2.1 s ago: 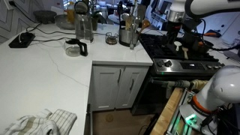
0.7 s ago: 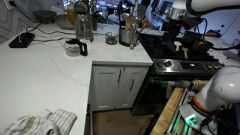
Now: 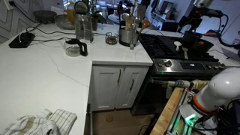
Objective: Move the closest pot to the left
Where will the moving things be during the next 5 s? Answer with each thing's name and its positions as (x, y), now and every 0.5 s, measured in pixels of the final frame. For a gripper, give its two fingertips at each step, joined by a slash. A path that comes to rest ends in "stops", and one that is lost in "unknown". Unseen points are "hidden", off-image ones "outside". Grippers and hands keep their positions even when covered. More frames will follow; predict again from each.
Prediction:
gripper: (189, 33)/(179, 32) (190, 35)/(181, 32) (189, 35)/(179, 32) (189, 36)/(179, 33) (192, 36)/(183, 32) (201, 34)/(193, 29) (207, 39)/(199, 34) (208, 40)/(199, 35) (209, 44)/(199, 40) (204, 46)/(195, 42) (202, 46)/(198, 44)

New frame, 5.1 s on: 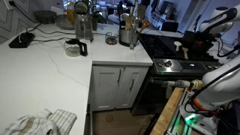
dark saucepan with orange handle: (203, 46) (203, 46) (203, 44) (203, 42) (194, 38) (184, 37) (178, 38) (177, 39) (173, 41) (170, 42) (170, 43)
gripper: (202, 46)/(198, 44) (202, 46)/(199, 44) (204, 42)/(201, 41) (206, 40)/(203, 39) (199, 37)/(196, 37) (188, 38)/(185, 37) (183, 38)/(180, 38) (183, 39)/(180, 39) (180, 42)/(177, 42) (176, 42)/(174, 43) (176, 44)/(174, 44)

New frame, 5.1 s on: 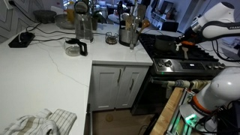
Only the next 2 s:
gripper: (177, 44)/(174, 45) (179, 47)/(176, 48) (182, 46)/(176, 48) (188, 37)/(182, 40) (200, 33)/(195, 36)

